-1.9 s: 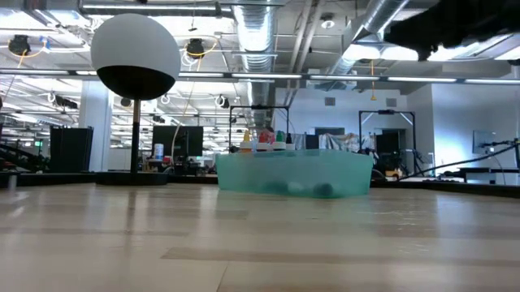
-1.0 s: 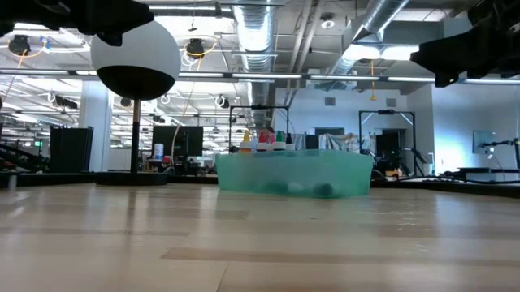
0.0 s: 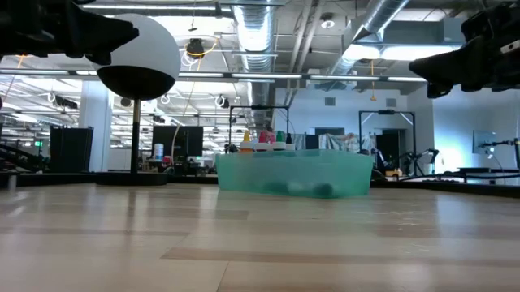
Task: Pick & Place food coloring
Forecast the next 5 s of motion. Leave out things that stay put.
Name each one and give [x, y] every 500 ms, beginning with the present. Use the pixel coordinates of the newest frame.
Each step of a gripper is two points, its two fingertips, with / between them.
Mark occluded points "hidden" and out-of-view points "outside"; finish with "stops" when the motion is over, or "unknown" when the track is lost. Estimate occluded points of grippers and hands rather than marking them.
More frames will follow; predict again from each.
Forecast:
robot's left gripper: [138, 31]/[133, 26] [139, 42]/[134, 38] [138, 46]/[133, 42] [138, 53]/[133, 50] [138, 29]/[131, 25] [144, 32]/[139, 28] [133, 38]/[127, 35] [128, 37]/[120, 33] [116, 34]/[103, 31] [117, 53]/[105, 50] [125, 62]/[116, 60]

